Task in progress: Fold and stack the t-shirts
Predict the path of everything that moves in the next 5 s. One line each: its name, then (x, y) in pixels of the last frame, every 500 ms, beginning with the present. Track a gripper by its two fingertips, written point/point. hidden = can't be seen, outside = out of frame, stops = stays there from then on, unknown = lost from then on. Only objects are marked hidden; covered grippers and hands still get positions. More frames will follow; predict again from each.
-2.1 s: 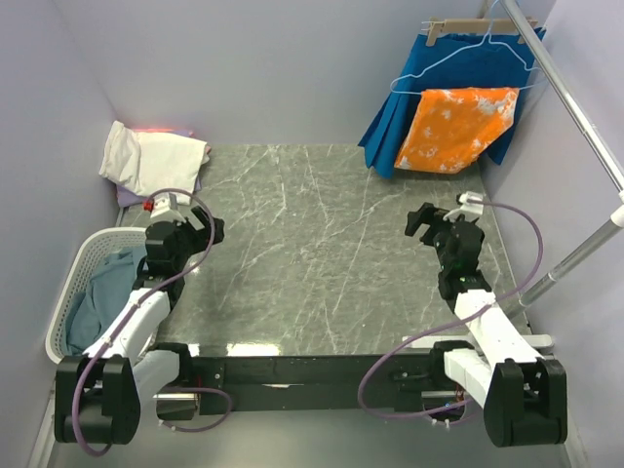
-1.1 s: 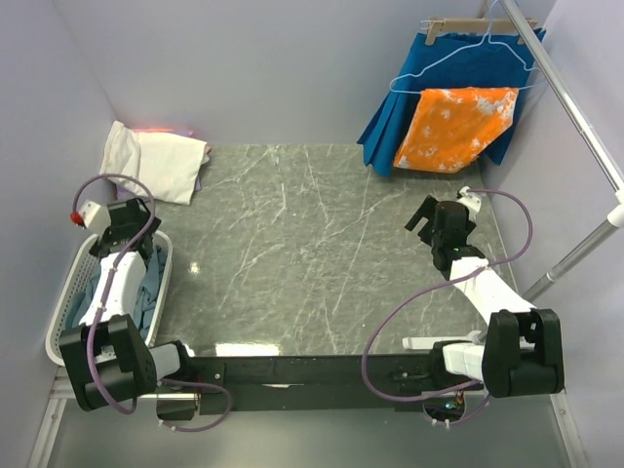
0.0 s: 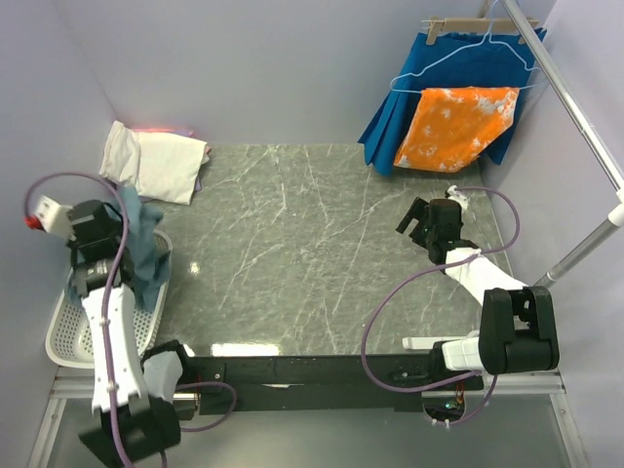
grey-blue t-shirt: (124, 255) (191, 210) (276, 261) (284, 261) (284, 261) (293, 258) (306, 256) (313, 257) (315, 257) (320, 260) (330, 266)
robot's left gripper: (110, 223)/(111, 222) (180, 171)/(180, 171) (274, 225)/(274, 225) (309, 231)/(309, 231) (310, 229)/(311, 230) (275, 219)/(307, 219) (266, 263)/(298, 263) (251, 294)/(281, 290) (268, 294)/(272, 293) (271, 262)/(271, 262) (200, 214)/(200, 214)
robot's right gripper: (402, 223)/(427, 238) (405, 218)/(431, 232) (384, 231)/(412, 243) (358, 236)/(385, 242) (335, 245)/(336, 245) (372, 219)/(372, 219) (412, 232)/(412, 232) (422, 224)/(422, 224) (422, 225)/(422, 225) (427, 223)/(427, 223) (474, 213)/(474, 213)

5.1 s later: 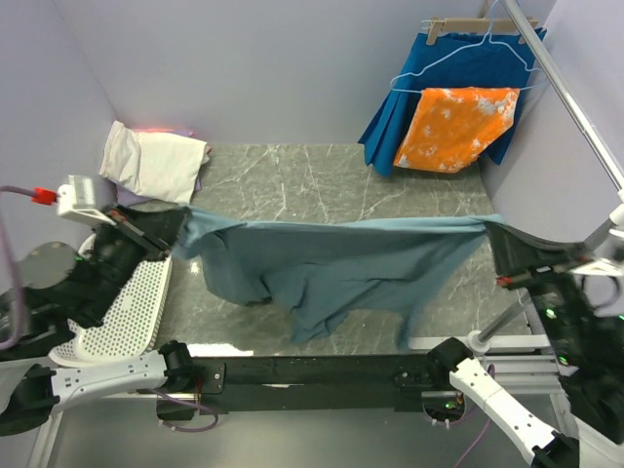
grey-blue t-shirt: (331, 267) (333, 272) (324, 288) stops
robot's left gripper: (189, 207)/(190, 207) (163, 188)/(166, 187) (198, 177)/(199, 177) (219, 213)/(236, 208) (211, 255)/(228, 247) (212, 261)/(230, 251) (221, 252)/(235, 244) (221, 278)/(234, 271) (221, 277)/(228, 273) (224, 263)/(224, 263) (216, 229)/(216, 229)
robot's right gripper: (488, 214)/(488, 214) (451, 199)/(451, 199) (420, 196)/(420, 196) (392, 197)/(419, 203) (323, 211)/(348, 208) (306, 233)/(330, 227) (321, 243)/(346, 238) (336, 238)/(362, 235) (351, 241)/(378, 240) (388, 239)/(415, 246) (394, 225)/(418, 235)

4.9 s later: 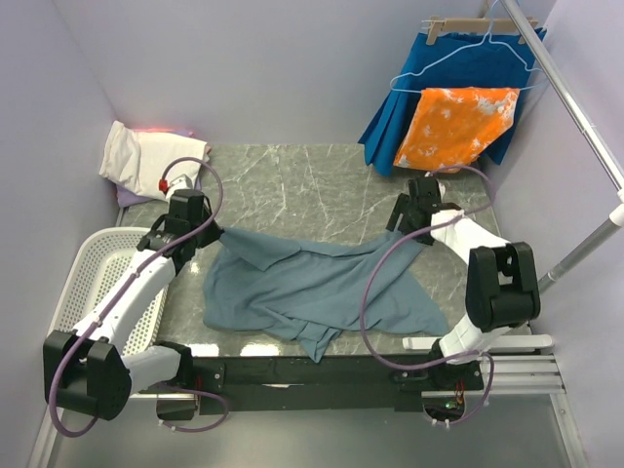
grey-blue t-shirt: (322, 288) (321, 285) (321, 285) (321, 285) (321, 285) (320, 284) (308, 271) (303, 262) (305, 280) (294, 280) (311, 246)
robot's left gripper: (218, 229)/(218, 229) (209, 225)/(209, 225) (208, 224)/(208, 223) (208, 225)/(208, 225) (209, 225)/(209, 225) (209, 225)/(209, 225) (184, 174)/(184, 174) (127, 154)/(128, 154) (101, 212)/(101, 212) (163, 156)/(163, 156) (190, 136)/(190, 136)
robot's right gripper: (393, 229)/(417, 239) (399, 218)/(422, 228) (396, 210)/(413, 218) (394, 213)/(411, 221) (399, 221)/(414, 227) (405, 223)/(405, 223) (425, 184)/(425, 184) (460, 190)/(460, 190) (474, 207)/(474, 207) (427, 180)/(427, 180) (404, 177)/(404, 177)

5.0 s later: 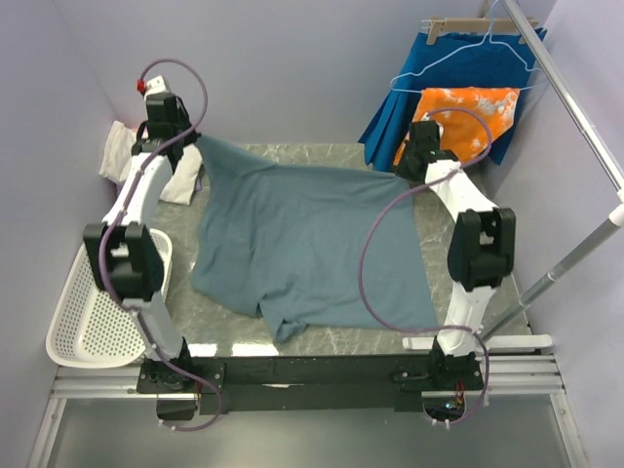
robot's left gripper: (191, 131)/(191, 131) (213, 124)/(213, 124) (227, 173)/(227, 173) (214, 170)/(214, 170) (213, 231)/(226, 219) (205, 179)/(224, 162) (230, 209)/(246, 194) (227, 210)/(244, 196) (228, 199)/(246, 186) (232, 201)/(259, 188) (220, 274)/(241, 254)
robot's right gripper: (404, 174)/(404, 174) (403, 167)/(403, 167) (400, 192)/(400, 192) (404, 204)/(404, 204) (403, 220)/(407, 221) (390, 195)/(405, 200) (378, 212)/(390, 217) (390, 211)/(401, 215) (395, 198)/(407, 203) (358, 185)/(376, 187) (324, 239)/(342, 236)

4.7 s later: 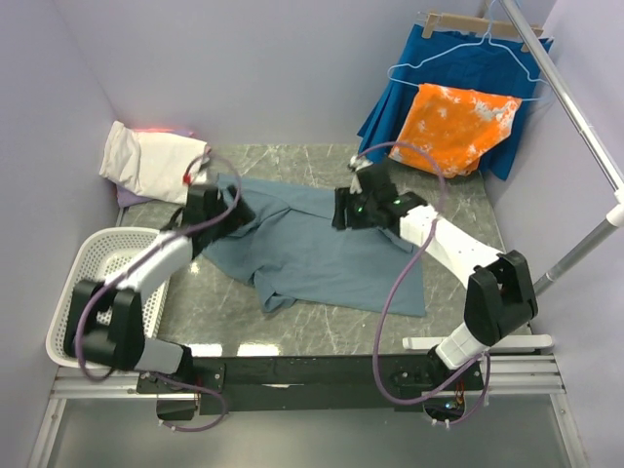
grey-blue t-shirt: (310, 244) (310, 244) (310, 244) (321, 243) (330, 240) (332, 240) (330, 241) (330, 241) (330, 241) (328, 239) (301, 250)
robot's left gripper: (228, 228)/(254, 213) (223, 282)/(241, 259) (230, 279)/(241, 262) (242, 235)/(242, 235) (275, 188)/(276, 188) (265, 213)/(291, 202) (240, 253)/(263, 236) (240, 261)/(258, 241) (253, 243)/(253, 242) (242, 234)/(242, 234) (219, 301)/(235, 290)
robot's right gripper: (334, 223)/(352, 221) (322, 243)/(339, 239) (321, 244)/(339, 241) (318, 253)/(334, 250) (320, 261)/(335, 258) (324, 257)/(340, 255) (324, 254)/(340, 253) (324, 254)/(340, 252) (325, 254)/(340, 252) (326, 254)/(341, 253) (327, 260)/(342, 258)

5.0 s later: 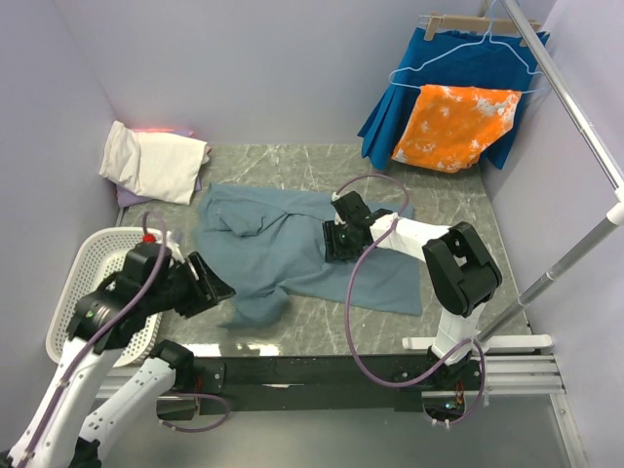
robot's left gripper: (219, 301)/(235, 290) (219, 287)/(248, 269) (229, 218)/(257, 201) (220, 216)/(245, 200) (222, 207)/(248, 195) (225, 209)/(251, 198) (215, 214)/(243, 199) (222, 301)/(244, 280) (209, 326)/(236, 305) (211, 338)/(234, 321) (210, 343)/(237, 327)
robot's right gripper: (327, 260)/(342, 258) (332, 260)/(348, 259) (333, 228)/(350, 227) (372, 214)/(389, 218) (395, 218)/(410, 224) (407, 212)/(422, 216) (370, 198)/(390, 201) (361, 262)/(380, 262) (352, 285)/(371, 284) stops

